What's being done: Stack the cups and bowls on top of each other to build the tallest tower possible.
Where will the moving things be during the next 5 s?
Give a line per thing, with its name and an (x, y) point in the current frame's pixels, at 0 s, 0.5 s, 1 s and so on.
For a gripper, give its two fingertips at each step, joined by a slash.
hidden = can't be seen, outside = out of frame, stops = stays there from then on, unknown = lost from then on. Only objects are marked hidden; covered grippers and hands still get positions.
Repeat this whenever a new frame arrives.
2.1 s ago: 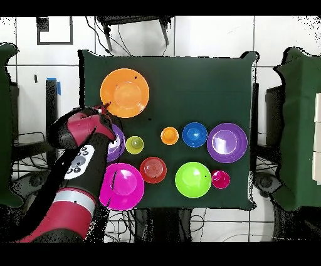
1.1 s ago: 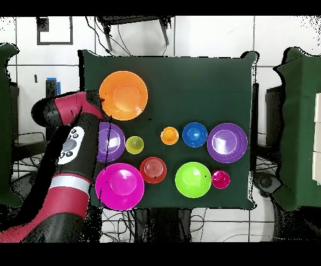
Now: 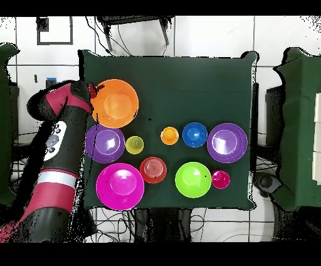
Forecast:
large orange bowl: (114, 103) (114, 103) (114, 103) (115, 103) (115, 103) (117, 101) (120, 97) (119, 97) (119, 97) (121, 95) (123, 94)
gripper: (93, 87)/(101, 86) (94, 84)/(103, 83) (94, 86)/(102, 85) (92, 91)/(100, 90) (93, 94)/(100, 93) (97, 94)/(97, 94) (96, 95)/(96, 95) (96, 95)/(96, 95) (96, 92)/(96, 92) (98, 88)/(98, 88) (101, 85)/(101, 85)

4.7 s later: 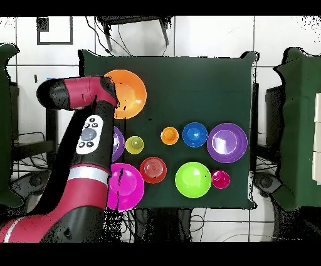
large orange bowl: (122, 94) (124, 94) (123, 95) (113, 105) (71, 118) (52, 117) (47, 119) (60, 122) (68, 119) (72, 116) (75, 115)
gripper: (98, 87)/(98, 87) (101, 85)/(101, 85) (102, 85)/(102, 85) (100, 88)/(100, 88) (73, 98)/(73, 98) (43, 100)/(43, 100) (42, 103)/(42, 103) (58, 110)/(58, 110) (70, 109)/(70, 109) (74, 106)/(74, 106) (78, 107)/(78, 107)

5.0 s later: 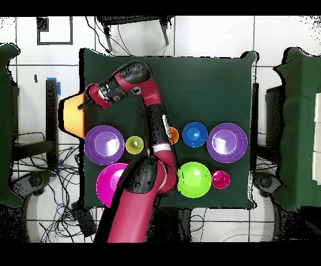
large orange bowl: (75, 115) (79, 116) (80, 114) (78, 112) (77, 106) (78, 97) (79, 92) (83, 90) (86, 91) stops
gripper: (80, 108)/(80, 108) (90, 111)/(90, 111) (91, 106)/(91, 106) (87, 101)/(87, 101) (84, 93)/(84, 93) (85, 85)/(85, 85) (89, 81)/(89, 81) (95, 81)/(95, 81) (101, 83)/(101, 83) (101, 87)/(101, 87) (102, 88)/(102, 88)

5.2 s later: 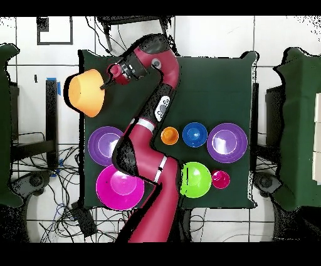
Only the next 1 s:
gripper: (102, 88)/(102, 88) (102, 87)/(102, 87) (102, 80)/(102, 80)

